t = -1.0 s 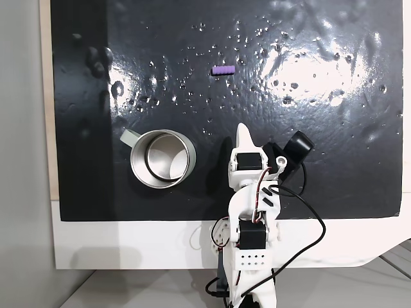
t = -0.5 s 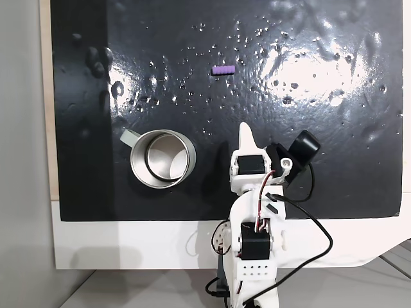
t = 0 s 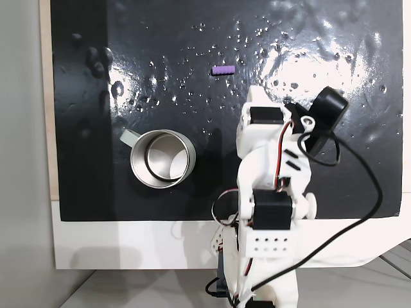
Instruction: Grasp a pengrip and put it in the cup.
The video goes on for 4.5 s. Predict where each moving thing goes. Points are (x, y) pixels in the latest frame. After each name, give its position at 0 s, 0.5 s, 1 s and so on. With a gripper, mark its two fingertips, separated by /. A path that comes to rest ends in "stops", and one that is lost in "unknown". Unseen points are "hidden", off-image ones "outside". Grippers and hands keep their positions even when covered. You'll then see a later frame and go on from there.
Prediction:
gripper: (255, 88)/(255, 87) (253, 63)/(261, 32) (243, 72)/(250, 42) (227, 78)/(231, 51) (228, 79)/(229, 65) (233, 77)/(233, 76) (249, 57)/(249, 56) (185, 95)/(185, 94) (173, 139)/(173, 138) (163, 159)/(145, 136)

